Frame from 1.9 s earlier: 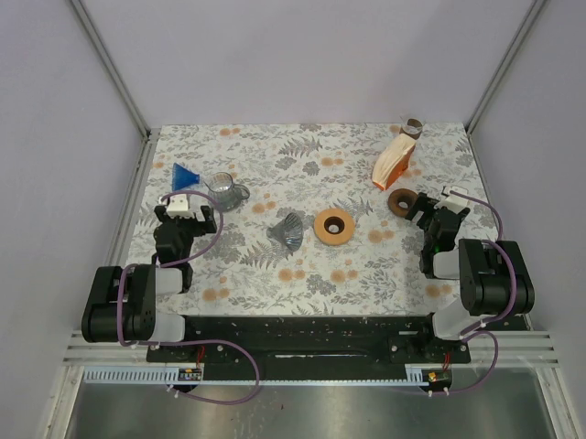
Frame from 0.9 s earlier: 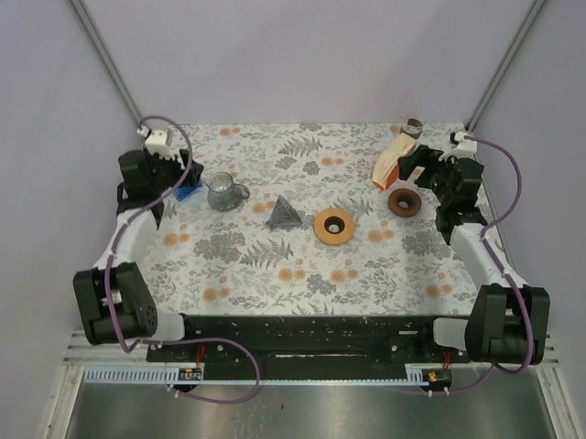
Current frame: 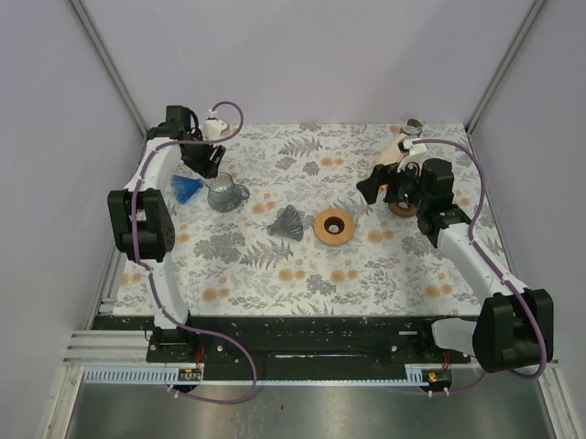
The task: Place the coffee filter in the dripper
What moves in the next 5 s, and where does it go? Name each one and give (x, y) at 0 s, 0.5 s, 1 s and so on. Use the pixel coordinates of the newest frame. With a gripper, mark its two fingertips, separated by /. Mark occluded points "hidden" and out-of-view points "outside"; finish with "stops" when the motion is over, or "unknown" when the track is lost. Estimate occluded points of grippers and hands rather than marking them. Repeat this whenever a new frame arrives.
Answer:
glass pitcher: (224, 192) (227, 188) (233, 177) (283, 222) (309, 260) (315, 261) stops
light wooden ring: (334, 226) (334, 226) (334, 226) (334, 226) (334, 226) (334, 226) (334, 226) (334, 226) (336, 219) (321, 209) (315, 234)
robot's left gripper: (204, 166)/(217, 175) (213, 180)/(213, 181) (213, 172)/(214, 172) (278, 211)/(278, 211) (303, 259)/(303, 259) (304, 247)/(304, 247) (305, 244)/(305, 245) (301, 244)/(306, 249) (301, 217)/(314, 232) (257, 181)/(276, 192) (252, 180)/(272, 190)
robot's right gripper: (358, 184)/(382, 177) (355, 187)/(379, 179) (353, 185)/(377, 178) (363, 182)/(391, 181) (368, 184)/(397, 186) (344, 204)/(369, 205) (339, 219)/(360, 218) (339, 226)/(353, 225) (343, 220)/(355, 219) (332, 200)/(345, 196) (320, 237)/(331, 229)

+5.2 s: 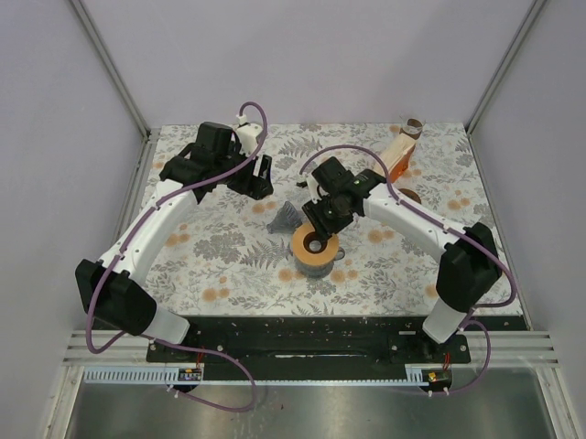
grey ribbed glass dripper: (286, 219) (286, 224) (286, 224) (285, 224) (279, 224) (277, 222) (286, 184) (296, 205) (307, 216) (310, 225) (311, 232)
robot's left gripper: (252, 180)/(272, 190) (252, 180)/(273, 190) (255, 182)/(277, 189) (275, 195)/(296, 206) (275, 208)/(283, 213) (272, 210)/(272, 210) (284, 167)/(285, 167) (296, 192)/(297, 192) (307, 202)/(307, 202) (309, 211)/(309, 211) (306, 219)/(306, 219)
robot's right gripper: (320, 239)/(331, 231) (316, 242)/(328, 232) (314, 242)/(329, 230) (320, 235)/(340, 218) (333, 227)/(356, 210) (335, 223)/(359, 206) (308, 207)/(331, 195) (307, 210)/(328, 201) (320, 215)/(326, 212) (327, 217)/(327, 217) (325, 225)/(325, 225)

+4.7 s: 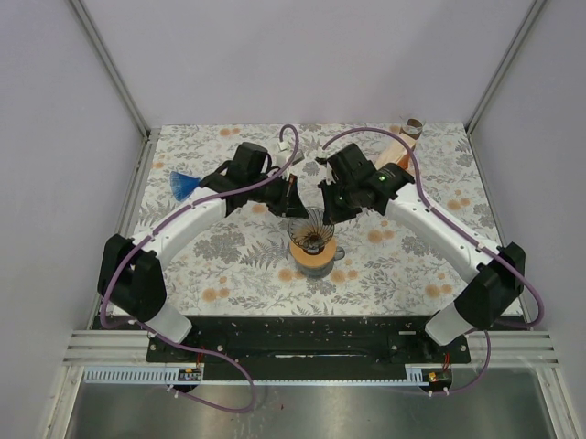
glass pitcher: (315, 257) (315, 257) (315, 257) (314, 256) (314, 256) (312, 255) (310, 253) (308, 247) (311, 240) stops
light wooden ring: (312, 246) (312, 246) (312, 246) (312, 245) (311, 245) (309, 244) (306, 242) (305, 236) (310, 229) (315, 226) (316, 226)
grey ribbed glass dripper: (311, 229) (311, 236) (310, 237) (310, 237) (310, 237) (308, 236) (305, 234) (304, 228) (309, 220) (315, 216) (316, 216)
robot's left gripper: (308, 215)/(309, 216) (306, 221)/(307, 222) (306, 225)/(307, 225) (308, 225)/(308, 225) (307, 225)/(308, 225) (307, 223)/(308, 224) (301, 213)/(311, 221) (290, 197)/(303, 205) (279, 191)/(293, 198) (278, 189)/(291, 197) (263, 181)/(279, 189)
robot's right gripper: (327, 221)/(327, 221) (325, 227)/(325, 227) (325, 230)/(325, 230) (326, 231)/(326, 231) (325, 231)/(325, 231) (326, 230)/(326, 230) (320, 227)/(320, 227) (318, 223)/(318, 223) (321, 211)/(324, 211) (323, 217)/(339, 212) (359, 173)/(373, 172)

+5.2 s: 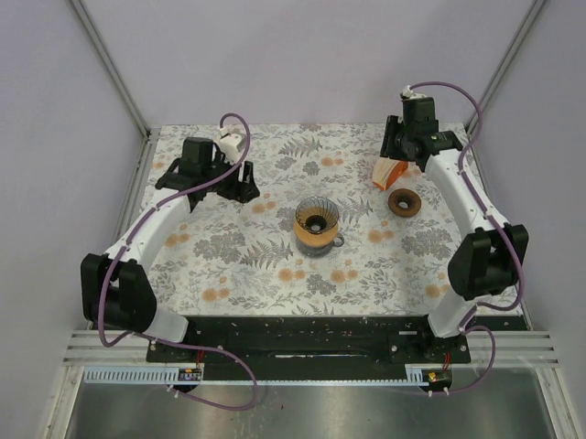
robot's left gripper: (243, 186)/(259, 193) (236, 199)/(253, 204) stops
robot's right gripper: (383, 151)/(395, 153) (389, 143)/(395, 144) (390, 155)/(395, 156) (391, 153)/(395, 153) (394, 147)/(394, 147) (400, 142)/(402, 142) (399, 142)/(404, 143) (397, 144)/(401, 145) (398, 147)/(398, 147) (404, 134)/(404, 134) (403, 140)/(403, 140)

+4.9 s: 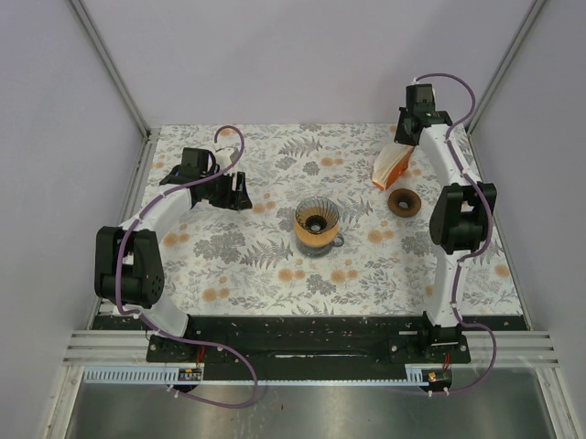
white paper coffee filter: (391, 155) (378, 144) (335, 147) (329, 151) (323, 155) (320, 157) (317, 159) (312, 162) (307, 161) stops
robot's left gripper: (235, 202)/(251, 205) (233, 194)/(249, 198) (269, 148)/(289, 173) (295, 164)/(311, 185) (294, 162)/(308, 181) (295, 158)/(310, 176) (298, 161)/(309, 173) (301, 168)/(301, 168) (293, 159)/(293, 159) (286, 153)/(286, 153) (286, 153)/(286, 153)
robot's right gripper: (403, 141)/(403, 141) (404, 117)/(404, 117) (344, 131)/(344, 131) (330, 149)/(330, 149) (328, 150)/(328, 150) (328, 150)/(328, 150) (327, 153)/(327, 153) (320, 159)/(329, 160) (312, 159)/(323, 161) (327, 163)/(342, 164) (306, 158)/(323, 157)

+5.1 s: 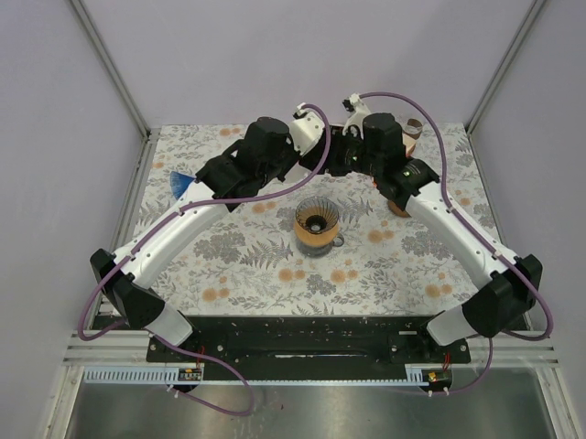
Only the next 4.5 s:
white paper coffee filter: (304, 163) (304, 166) (307, 174) (314, 196) (319, 211) (317, 209) (316, 209) (314, 209) stops
robot's left gripper: (286, 154)/(286, 154) (285, 154)/(285, 154) (291, 166)/(291, 166) (312, 200)/(312, 200) (313, 212)/(313, 212) (307, 210)/(310, 213) (294, 197)/(313, 213) (285, 188)/(306, 200) (288, 200)/(307, 208) (282, 197)/(301, 203)
robot's right gripper: (300, 161)/(313, 161) (310, 171)/(310, 171) (321, 179)/(339, 173) (336, 180)/(349, 169) (333, 186)/(342, 179) (332, 191)/(340, 184) (328, 195)/(333, 190) (322, 197)/(322, 197) (317, 209)/(317, 209) (319, 221)/(319, 221)

